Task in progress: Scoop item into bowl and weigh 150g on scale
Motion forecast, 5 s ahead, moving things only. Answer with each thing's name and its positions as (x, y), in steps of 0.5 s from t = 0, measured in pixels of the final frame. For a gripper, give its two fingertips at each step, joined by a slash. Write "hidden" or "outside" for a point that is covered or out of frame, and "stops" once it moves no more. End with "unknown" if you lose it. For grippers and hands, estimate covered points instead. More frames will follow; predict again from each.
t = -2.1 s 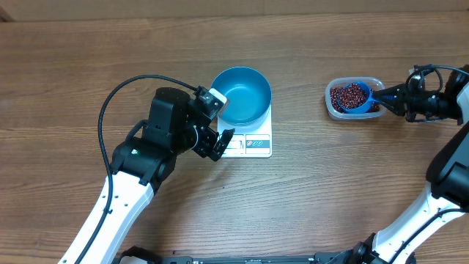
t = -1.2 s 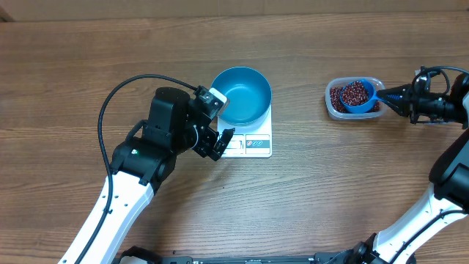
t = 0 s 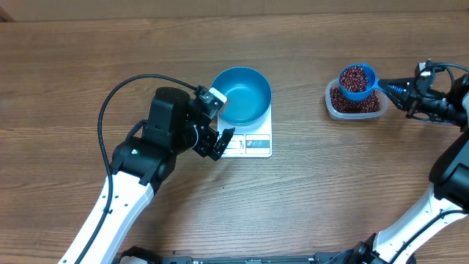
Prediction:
blue scoop: (361, 82) (362, 78) (347, 77) (316, 75) (285, 72) (263, 74) (252, 84) (245, 85) (252, 87) (245, 90) (248, 92)
robot's right gripper: (379, 84)/(379, 84) (380, 80)/(380, 80) (365, 79)/(365, 79) (334, 79)/(334, 79) (296, 72)/(296, 72) (280, 64)/(280, 64) (267, 77)/(267, 77) (258, 78)/(258, 78) (263, 79)/(263, 79) (253, 83)/(253, 83) (253, 80)/(253, 80)

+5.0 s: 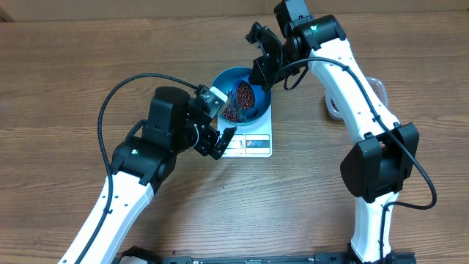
blue scoop: (248, 92) (251, 95) (248, 95) (245, 93) (247, 94) (247, 95) (244, 93) (242, 90) (241, 88) (240, 84) (240, 76)
robot's right gripper: (253, 80)/(253, 80) (253, 80)/(253, 80) (249, 80)/(249, 79) (245, 76)/(245, 76) (244, 76)/(244, 76) (245, 77)/(245, 77) (241, 77)/(241, 77) (238, 76)/(238, 76) (237, 75)/(237, 75) (236, 73)/(236, 73) (238, 70)/(238, 70)

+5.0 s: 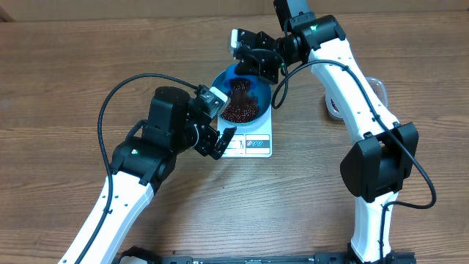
blue scoop: (240, 76) (241, 72) (242, 74) (244, 80) (247, 79) (283, 55) (350, 55) (364, 72) (357, 89) (355, 96) (355, 97)
robot's right gripper: (238, 70)/(238, 70) (238, 66)/(238, 66) (239, 69)/(239, 68) (241, 75)/(241, 75) (239, 70)/(239, 70) (297, 27)/(297, 27) (371, 38)/(371, 38) (373, 52)/(373, 52) (364, 71)/(364, 71) (361, 78)/(361, 78) (360, 83)/(361, 83)

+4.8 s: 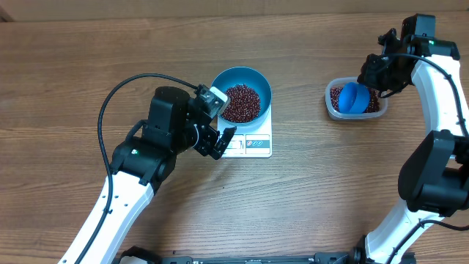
robot's right gripper: (360, 81)/(361, 81) (360, 84)/(360, 84) (360, 79)/(360, 79) (346, 78)/(346, 78) (355, 74)/(355, 74) (361, 71)/(361, 71) (359, 79)/(359, 79) (359, 82)/(359, 82) (350, 85)/(350, 85) (343, 87)/(343, 87) (347, 87)/(347, 87)

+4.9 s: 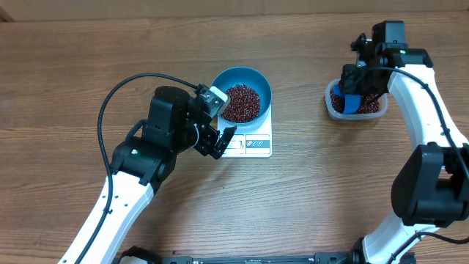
blue scoop: (349, 98) (352, 98) (356, 98) (360, 96) (364, 93) (361, 90) (367, 78) (322, 69) (283, 65) (266, 63) (252, 62)
robot's right gripper: (345, 86)/(345, 87) (356, 89)/(356, 89) (366, 90)/(366, 90) (374, 87)/(374, 87) (377, 85)/(377, 85) (375, 83)/(375, 83) (381, 67)/(381, 67) (338, 51)/(338, 51) (285, 58)/(285, 58) (258, 62)/(258, 62) (257, 61)/(257, 60)

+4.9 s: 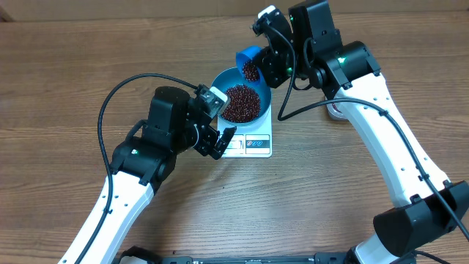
blue scoop: (253, 62) (248, 61) (245, 61) (244, 62) (243, 63) (256, 60) (289, 50) (325, 52) (350, 65) (354, 66) (362, 72)
robot's left gripper: (204, 106)/(234, 130) (204, 104)/(235, 128) (204, 104)/(235, 128) (204, 104)/(235, 128) (204, 104)/(235, 128) (204, 104)/(235, 128) (204, 104)/(235, 128) (204, 104)/(235, 128) (200, 103)/(233, 124) (189, 101)/(226, 112) (193, 101)/(230, 112)
robot's right gripper: (258, 60)/(258, 60) (254, 62)/(254, 62) (251, 63)/(251, 63) (251, 63)/(251, 63) (251, 66)/(251, 66) (249, 67)/(249, 67) (277, 41)/(277, 41) (344, 49)/(344, 49) (350, 51)/(350, 51) (355, 51)/(355, 51) (360, 56)/(360, 56)

